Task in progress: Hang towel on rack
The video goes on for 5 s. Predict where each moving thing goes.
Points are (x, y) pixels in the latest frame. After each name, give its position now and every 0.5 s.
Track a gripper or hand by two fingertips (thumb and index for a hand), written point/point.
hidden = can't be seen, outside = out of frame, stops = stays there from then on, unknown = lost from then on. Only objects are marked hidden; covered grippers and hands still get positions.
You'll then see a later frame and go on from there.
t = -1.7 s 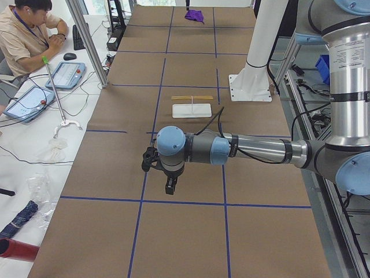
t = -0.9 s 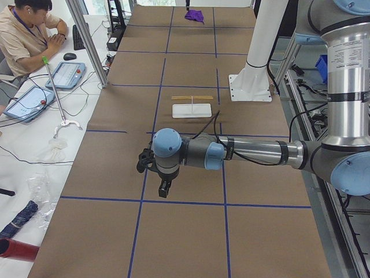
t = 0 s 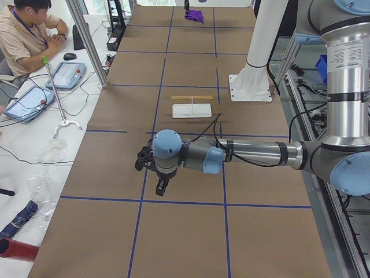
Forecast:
purple towel: (195, 16) (195, 16) (195, 16) (195, 16) (195, 16) (195, 16) (194, 17) (191, 18) (186, 24) (184, 37) (181, 51)
robot's left gripper: (162, 191)/(170, 171) (164, 189)/(171, 170) (164, 190)/(171, 170) (163, 189)/(171, 170) (162, 190)/(170, 170) (161, 190)/(169, 171) (161, 190)/(169, 171) (161, 191)/(169, 172) (160, 183)/(168, 164) (161, 153)/(166, 135) (163, 117)/(163, 100)
robot's right gripper: (188, 13)/(187, 8) (190, 15)/(189, 11) (196, 17)/(196, 14) (198, 18)/(198, 16) (199, 19)/(198, 17) (196, 20)/(196, 18) (195, 19)/(195, 19) (192, 14)/(192, 14) (186, 8)/(186, 8) (180, 17)/(180, 17) (180, 34)/(180, 34)

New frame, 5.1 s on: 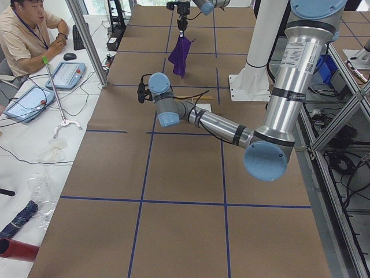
purple towel: (180, 55) (182, 58) (183, 61) (184, 63) (183, 64) (183, 64) (182, 65) (181, 66) (180, 65) stops
robot's left gripper: (163, 110)/(163, 94) (168, 88)/(165, 72) (176, 65)/(168, 52) (177, 61)/(168, 49) (179, 59)/(171, 48) (180, 58)/(173, 50) (178, 58)/(174, 53) (180, 60)/(175, 53) (182, 61)/(174, 52) (182, 59)/(173, 51) (179, 56)/(176, 53)
robot's right gripper: (182, 37)/(182, 37) (185, 44)/(185, 44) (184, 45)/(184, 45) (184, 46)/(184, 46) (185, 47)/(185, 47) (185, 47)/(185, 47) (184, 47)/(184, 47) (182, 45)/(182, 45) (178, 44)/(178, 44) stops

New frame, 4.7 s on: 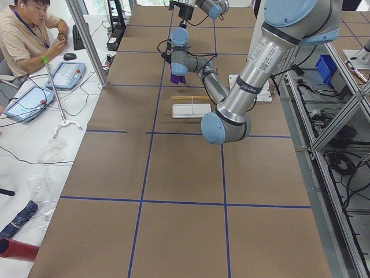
purple towel: (179, 64) (178, 64) (179, 67) (182, 77) (186, 87) (190, 95) (194, 102) stops
hand on the left: (61, 39)/(66, 41) (61, 39)/(66, 41) (61, 39)/(66, 41) (61, 39)/(66, 41) (61, 39)/(66, 41) (61, 39)/(66, 41) (61, 39)/(66, 41) (62, 39)/(67, 41) (63, 39)/(68, 41) (54, 33)/(59, 34) (34, 21)/(37, 19)
robot's left gripper: (182, 58)/(174, 51) (178, 55)/(178, 54) (178, 54)/(178, 54) (180, 55)/(179, 55) (188, 70)/(188, 70) (196, 92)/(196, 91) (193, 101)/(193, 101) (191, 107)/(191, 107) (185, 119)/(181, 105) (171, 145)/(172, 127) (155, 182)/(162, 164)
robot's right gripper: (179, 43)/(179, 43) (179, 42)/(179, 42) (179, 42)/(179, 42) (182, 37)/(180, 38) (181, 33)/(181, 32) (180, 33)/(180, 32) (180, 33)/(180, 32) (179, 32)/(179, 31) (177, 28)/(177, 26) (173, 15)/(173, 11) (174, 5)/outside

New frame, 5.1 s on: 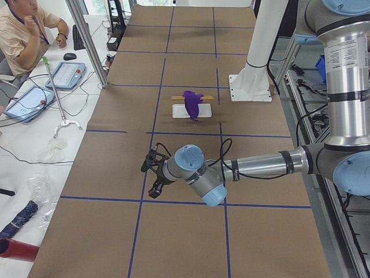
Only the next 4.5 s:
hand on the left: (28, 17)/(31, 15) (10, 10)/(8, 5) (9, 8)/(9, 2) (11, 7)/(14, 1) (14, 6)/(18, 0) (17, 7)/(22, 2) (20, 8)/(25, 3) (36, 21)/(41, 20) (52, 35)/(57, 36) (57, 39)/(61, 40)
robot's left gripper: (151, 192)/(160, 173) (159, 219)/(168, 199) (182, 220)/(188, 199) (186, 220)/(191, 198) (178, 213)/(185, 192) (175, 207)/(182, 186) (173, 207)/(177, 186) stops
robot's right gripper: (175, 3)/outside outside outside outside (189, 1)/outside stops

